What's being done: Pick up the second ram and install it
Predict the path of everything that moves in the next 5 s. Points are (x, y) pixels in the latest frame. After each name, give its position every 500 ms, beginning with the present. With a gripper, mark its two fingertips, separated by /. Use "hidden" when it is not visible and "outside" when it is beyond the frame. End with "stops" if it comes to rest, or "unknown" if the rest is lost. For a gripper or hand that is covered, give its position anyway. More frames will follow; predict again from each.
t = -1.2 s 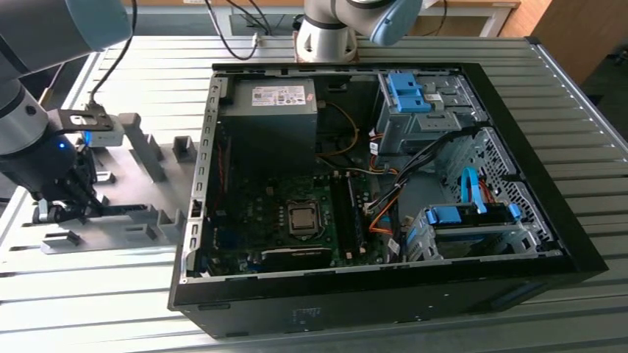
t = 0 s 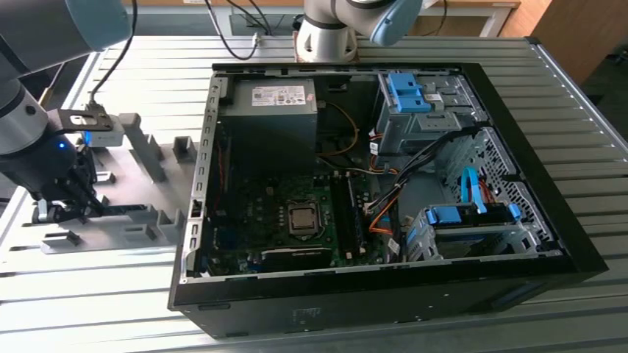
green RAM stick: (100, 211) (99, 210) (98, 210) (97, 208) (95, 207) (94, 206) (93, 205) stops
gripper: (103, 217)/(102, 220) (102, 217)/(101, 219) (101, 216)/(100, 218) (100, 214)/(99, 217) (98, 213)/(98, 216) (97, 212)/(96, 215) (96, 211)/(95, 213) (94, 209)/(93, 212) stops

